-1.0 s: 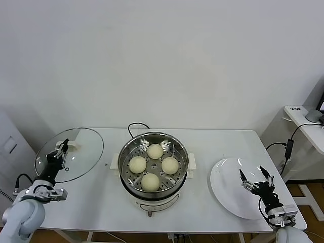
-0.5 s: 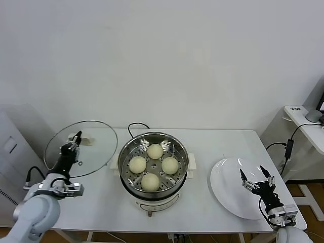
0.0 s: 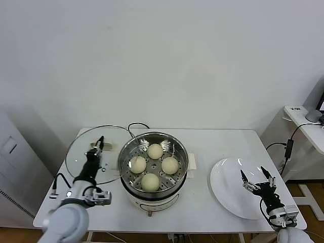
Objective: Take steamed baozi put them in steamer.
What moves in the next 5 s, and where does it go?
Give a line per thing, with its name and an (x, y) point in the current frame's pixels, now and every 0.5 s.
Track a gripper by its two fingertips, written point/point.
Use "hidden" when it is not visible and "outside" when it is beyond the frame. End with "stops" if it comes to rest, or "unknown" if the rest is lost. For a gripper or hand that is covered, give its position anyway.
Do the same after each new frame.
glass lid with cream handle: (102, 155) (123, 158) (139, 158) (148, 159) (152, 161) stops
robot's left gripper: (99, 137)/(99, 138) (121, 140)/(121, 141) (138, 141)/(138, 142) (147, 142)/(147, 143) (152, 144)/(152, 145) (152, 145)/(152, 146) (148, 146)/(149, 152) (142, 140)/(156, 157) (98, 133)/(120, 141) (77, 150)/(98, 153) (81, 163)/(101, 167)
robot's right gripper: (263, 168)/(244, 170) (263, 168)/(244, 170) (263, 169)/(244, 172) (263, 171)/(244, 173) (264, 172)/(245, 174) (265, 173)/(245, 175) (265, 174)/(246, 176) (265, 176)/(246, 179) (270, 176)/(250, 177) (270, 175)/(250, 176) (269, 178)/(249, 178)

